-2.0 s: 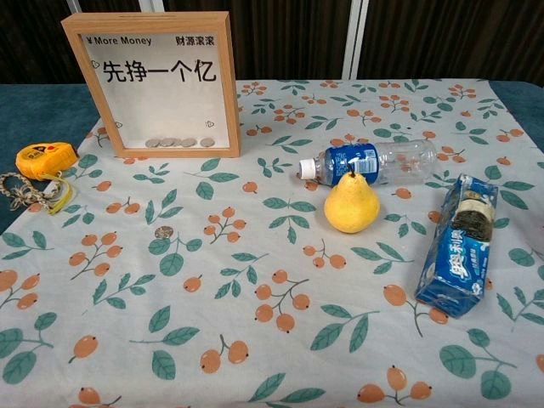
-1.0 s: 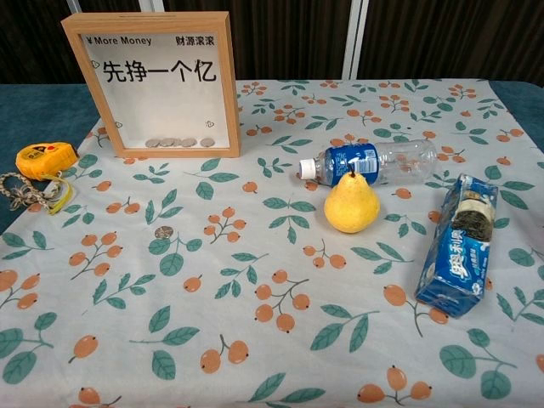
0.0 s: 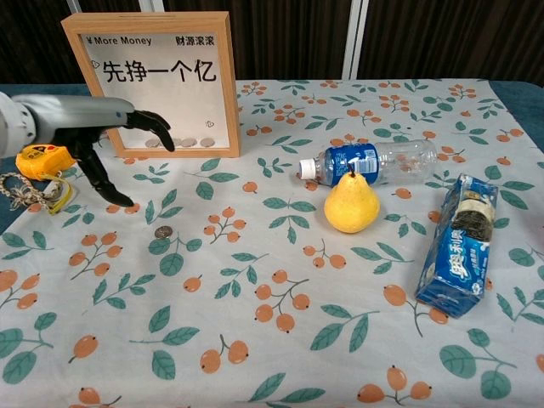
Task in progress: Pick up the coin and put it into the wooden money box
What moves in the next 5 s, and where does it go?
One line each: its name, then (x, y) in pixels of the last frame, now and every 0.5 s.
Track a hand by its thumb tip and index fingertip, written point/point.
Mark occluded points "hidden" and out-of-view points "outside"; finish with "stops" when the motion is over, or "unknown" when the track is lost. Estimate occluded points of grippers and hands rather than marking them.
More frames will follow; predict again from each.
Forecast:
robot hand: (132, 205)/(172, 150) (161, 222)/(189, 181) (156, 224)/(178, 190) (157, 227)/(178, 193) (158, 230)/(178, 197) (157, 233)/(178, 199) (158, 235)/(178, 202) (160, 237)/(180, 207) (162, 239)/(175, 213) (164, 239)/(171, 221) (169, 231)/(173, 223)

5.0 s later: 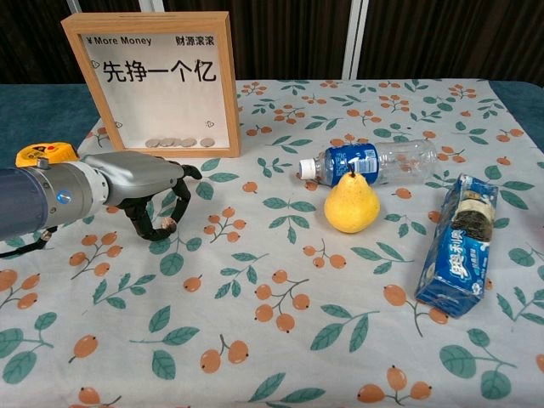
silver coin: (168, 225) (175, 222) (173, 158) (135, 9) hidden hidden hidden (146, 2) (146, 6) (146, 10) (173, 113)
robot hand: (169, 231)/(173, 223) (173, 225)/(176, 220) (171, 162)/(174, 156) (132, 12)/(138, 5) outside outside outside (143, 3)/(149, 0) (144, 7)/(150, 0) (144, 10)/(150, 3) (143, 13)/(150, 9)

